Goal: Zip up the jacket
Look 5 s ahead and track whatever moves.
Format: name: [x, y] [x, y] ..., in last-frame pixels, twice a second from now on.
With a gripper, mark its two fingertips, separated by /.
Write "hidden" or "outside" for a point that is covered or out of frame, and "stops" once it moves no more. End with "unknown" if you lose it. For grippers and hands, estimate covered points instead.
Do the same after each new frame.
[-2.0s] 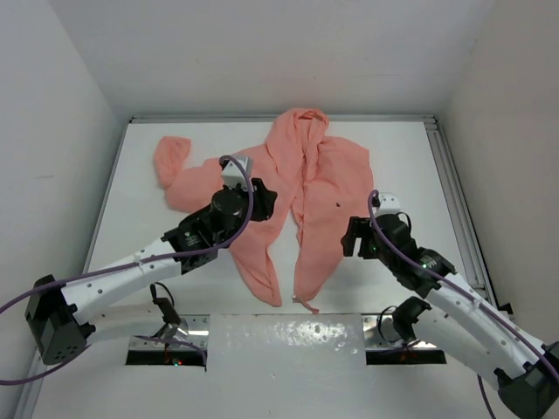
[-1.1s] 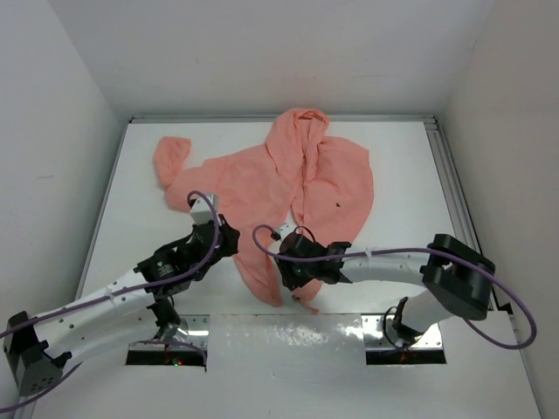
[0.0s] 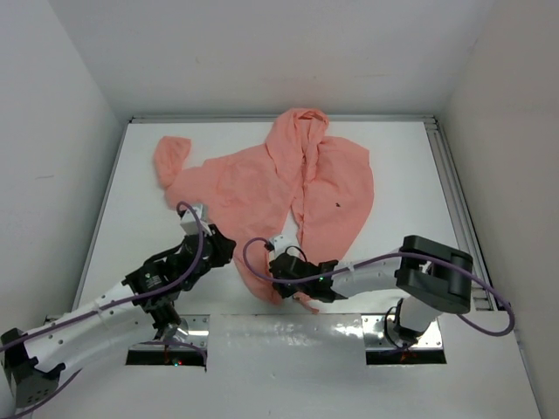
robot's left gripper: [229, 240]/[232, 240] [250, 250]/[261, 252] [257, 258]/[262, 259] [266, 263]/[269, 264] [267, 268]/[272, 269] [272, 269]/[272, 269] [261, 257]/[261, 257] [257, 239]/[257, 239] [261, 241]/[261, 241] [261, 242]/[261, 242] [256, 240]/[256, 240]
robot's right gripper: [276, 283]/[276, 283] [266, 256]/[266, 256] [268, 250]/[268, 250] [268, 261]/[268, 261] [269, 259]/[269, 259] [269, 258]/[269, 258] [266, 257]/[282, 244] [301, 270]/[301, 270] [306, 287]/[311, 285] [300, 290]/[309, 285] [298, 290]/[308, 284]

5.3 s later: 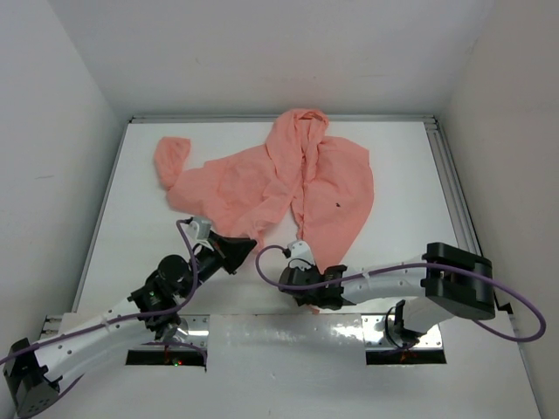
robot's left gripper: [255, 239]/[255, 239] [251, 237]/[251, 237] [254, 240]/[254, 240] [264, 246]/[264, 246] [269, 243]/[269, 243] [269, 237]/[269, 237] [271, 240]/[271, 240] stops
robot's right gripper: [300, 290]/[309, 286] [300, 290]/[300, 290] [303, 284]/[303, 284] [299, 255]/[299, 255] [294, 250]/[294, 250] stops

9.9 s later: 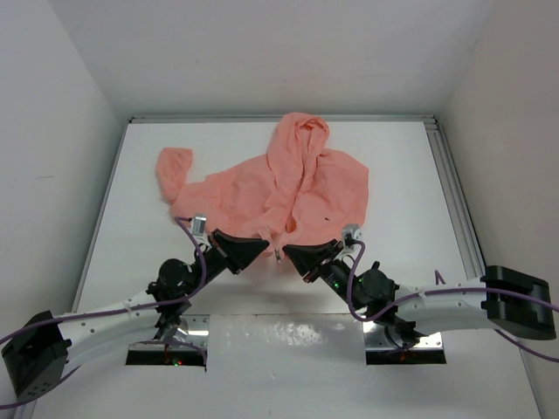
robot's left gripper: [267, 240]/[267, 240] [268, 240]/[268, 240] [267, 239]/[267, 239] [268, 240]/[268, 240] [269, 241]/[269, 241] [269, 243]/[269, 243] [269, 245]/[269, 245] [273, 251]/[273, 251] [274, 250]/[274, 250] [272, 257]/[272, 257] [264, 256]/[264, 256]
robot's right gripper: [286, 245]/[286, 245] [286, 245]/[286, 245] [285, 247]/[285, 247] [286, 246]/[286, 246] [286, 246]/[286, 246] [284, 244]/[284, 244] [281, 242]/[281, 242] [285, 243]/[285, 243] [285, 243]/[285, 243] [285, 283]/[285, 283] [289, 316]/[298, 305]

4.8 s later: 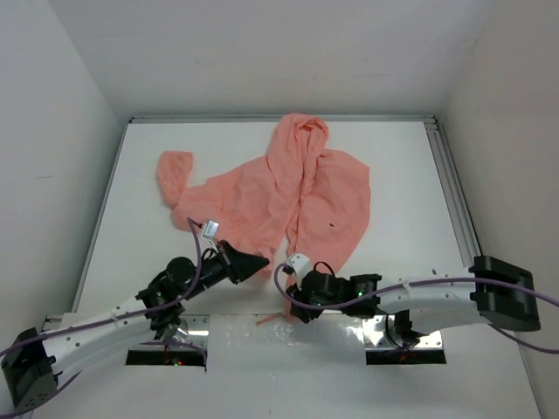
robot's left gripper: [267, 257]/[267, 257] [262, 259]/[262, 259] [262, 258]/[262, 258] [263, 257]/[263, 257] [266, 260]/[266, 260] [268, 259]/[268, 259] [268, 259]/[268, 259] [269, 260]/[269, 260] [270, 262]/[270, 262] [271, 264]/[271, 264] [273, 269]/[274, 269]
robot's right gripper: [292, 310]/[298, 303] [289, 313]/[296, 307] [286, 314]/[295, 305] [291, 303]/[298, 297] [292, 306]/[300, 300] [284, 263]/[284, 263] [268, 264]/[272, 261] [274, 260]/[280, 256] [270, 259]/[273, 257] [268, 256]/[268, 256] [270, 254]/[270, 254]

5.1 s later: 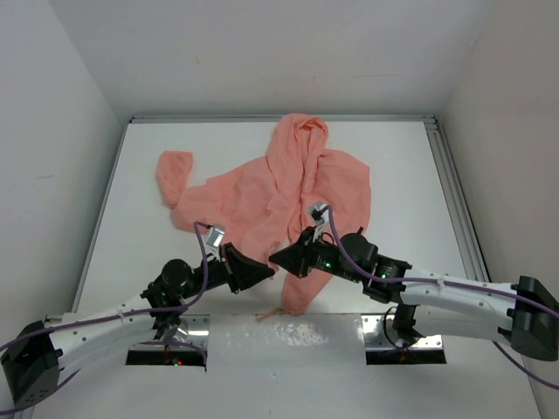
robot's left gripper: [273, 269]/[273, 269] [272, 265]/[272, 265] [261, 243]/[261, 243] [261, 242]/[261, 242] [259, 245]/[259, 245] [254, 249]/[254, 249] [261, 252]/[261, 252] [266, 248]/[266, 248] [272, 251]/[272, 251] [279, 260]/[279, 260] [261, 236]/[261, 236]
robot's right gripper: [270, 254]/[270, 254] [273, 257]/[273, 257] [286, 262]/[292, 258] [288, 303]/[294, 296] [290, 309]/[299, 300] [287, 299]/[287, 299] [293, 271]/[293, 271] [293, 258]/[293, 258] [291, 259]/[291, 259] [281, 250]/[281, 250] [293, 250]/[293, 250]

